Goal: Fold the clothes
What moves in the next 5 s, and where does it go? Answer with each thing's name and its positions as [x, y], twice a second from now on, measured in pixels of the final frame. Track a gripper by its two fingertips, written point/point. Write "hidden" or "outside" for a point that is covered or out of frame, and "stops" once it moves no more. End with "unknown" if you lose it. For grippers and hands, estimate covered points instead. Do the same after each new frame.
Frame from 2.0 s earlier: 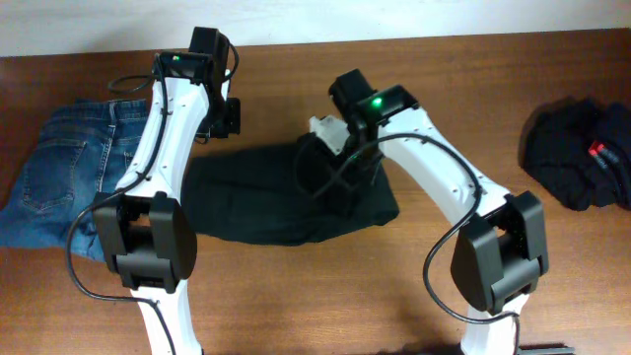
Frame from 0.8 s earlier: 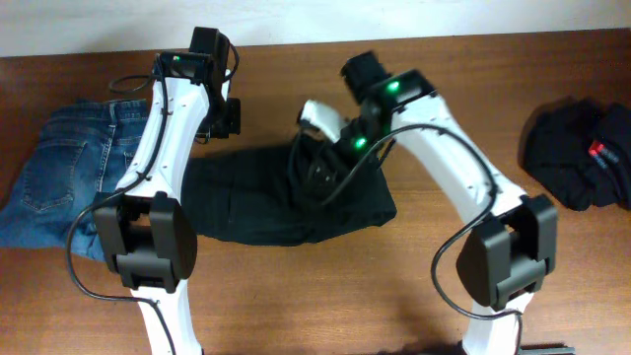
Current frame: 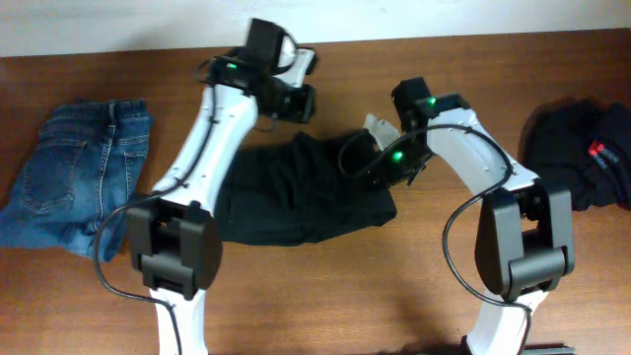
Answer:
black pants: [294, 192] [293, 193] [291, 193] [290, 194] [290, 194] [289, 195] [290, 194] [325, 188] [363, 182] stops
robot's left gripper: [316, 109]/[320, 109] [337, 127]/[342, 129] [333, 130]/[341, 132] [314, 189]/[318, 191] [309, 177]/[315, 179] [307, 188]/[307, 188] [301, 174]/[301, 174] [270, 163]/[270, 163] [255, 160]/[262, 160] [232, 158]/[249, 156] [236, 158]/[255, 156]
robot's right gripper: [367, 189]/[382, 182] [370, 206]/[386, 201] [386, 201]/[402, 197] [420, 190]/[435, 190] [400, 190]/[419, 191] [378, 191]/[397, 191] [372, 201]/[378, 201] [427, 188]/[427, 188] [446, 182]/[449, 183] [450, 141]/[460, 143] [376, 175]/[405, 157]

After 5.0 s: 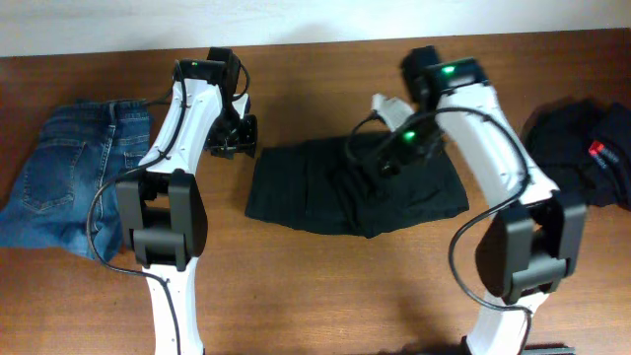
black pants: [363, 182] [363, 183] [366, 180] [369, 177] [384, 174] [398, 172] [396, 173] [393, 173] [386, 173] [366, 172] [343, 172]
robot's left gripper: [236, 158]/[255, 156] [237, 158]/[255, 156] [237, 158]/[255, 156] [237, 158]/[255, 156] [237, 158]/[255, 156] [263, 140]/[278, 137] [302, 139]/[316, 140] [305, 163]/[319, 164] [285, 184]/[298, 184] [232, 175]/[243, 172] [220, 175]/[231, 172]
robot's right gripper: [379, 174]/[407, 159] [353, 190]/[380, 165] [361, 194]/[371, 185] [391, 137]/[393, 136] [486, 111]/[490, 111] [481, 115]/[489, 114] [479, 116]/[487, 115] [480, 116]/[486, 115] [478, 116]/[484, 115] [493, 117]/[501, 118] [495, 116]/[515, 118]

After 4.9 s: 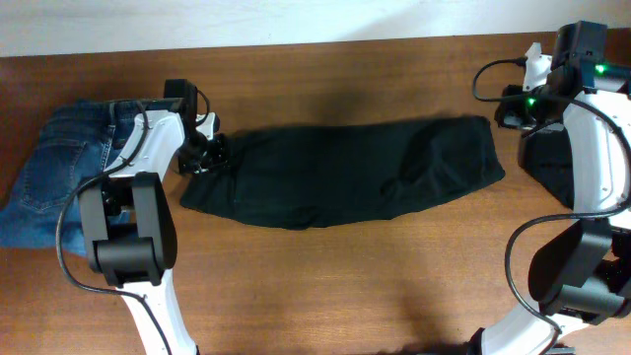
black pants: [343, 172] [343, 172] [343, 172] [342, 172] [341, 173] [342, 173] [340, 172] [333, 177] [327, 179] [316, 180] [306, 180]
robot's left gripper: [219, 175]/[231, 172] [220, 175]/[231, 172] [219, 175]/[231, 172] [219, 175]/[231, 172] [219, 176]/[231, 172] [217, 176]/[233, 172] [214, 177]/[242, 169] stops
robot's right gripper: [496, 116]/[516, 118] [484, 122]/[518, 124] [473, 152]/[507, 153] [470, 157]/[498, 160] [480, 158]/[481, 158] [490, 154]/[490, 155] [491, 147]/[492, 147] [460, 148]/[460, 148] [423, 148]/[423, 148] [389, 149]/[390, 148] [335, 165]/[358, 152]

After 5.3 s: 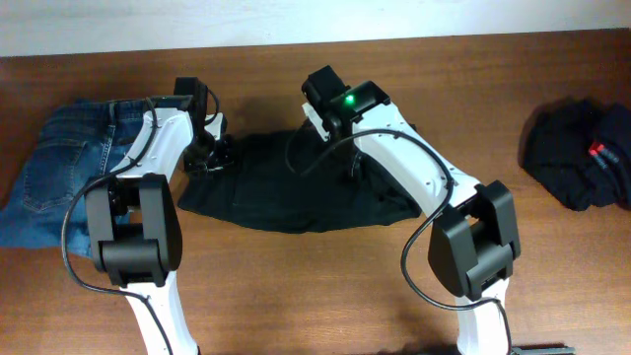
robot's left gripper: [216, 177]/[244, 171] [216, 177]/[244, 171] [216, 177]/[244, 171] [217, 178]/[244, 171] [211, 166]/[244, 160] [178, 153]/[221, 145] [197, 170]/[235, 167] [203, 173]/[239, 170] [212, 174]/[233, 172] [219, 176]/[232, 175] [231, 183]/[232, 183]
robot's right gripper: [333, 166]/[353, 152] [400, 90]/[414, 85] [377, 149]/[385, 146] [355, 169]/[362, 166] [353, 156]/[365, 151] [364, 125]/[379, 118] [358, 165]/[372, 159] [357, 175]/[370, 169] stops

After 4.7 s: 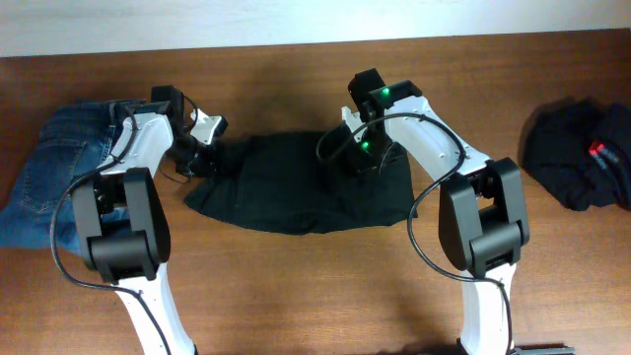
black pants: [306, 182] [308, 186] [254, 176] [225, 150] [241, 139] [282, 128] [303, 123] [306, 126] [302, 126] [302, 125] [316, 131]
robot's left gripper: [230, 177]/[231, 177] [226, 184]/[228, 184] [167, 166]/[170, 166] [147, 126]/[151, 125] [184, 112]/[188, 112] [238, 97]/[242, 97] [256, 92]/[260, 92] [258, 98]/[261, 98] [257, 79]/[261, 79] [256, 77]/[263, 78] [296, 84]/[303, 86]
robot's right gripper: [358, 175]/[371, 169] [356, 162]/[371, 155] [390, 116]/[408, 111] [412, 115]/[430, 112] [398, 120]/[416, 115] [388, 122]/[405, 118] [376, 114]/[393, 110] [353, 146]/[367, 142] [328, 164]/[342, 158] [336, 163]/[350, 158] [372, 107]/[390, 105]

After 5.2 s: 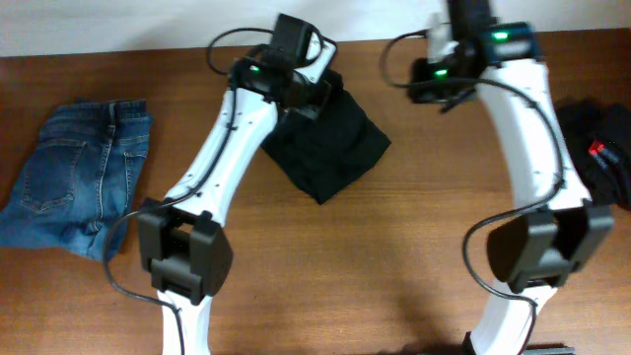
robot's left gripper: [315, 95]/[322, 98] [342, 138]/[358, 150] [329, 111]/[344, 123] [253, 53]/[283, 63] [305, 129]/[323, 137] [310, 138]/[327, 148] [311, 141]/[328, 152] [310, 141]/[326, 154] [314, 144]/[328, 159] [322, 155]/[335, 178] [324, 161]/[335, 185]
robot's right gripper: [418, 90]/[439, 91] [466, 92]/[487, 96] [466, 92]/[487, 96] [465, 94]/[487, 98] stops

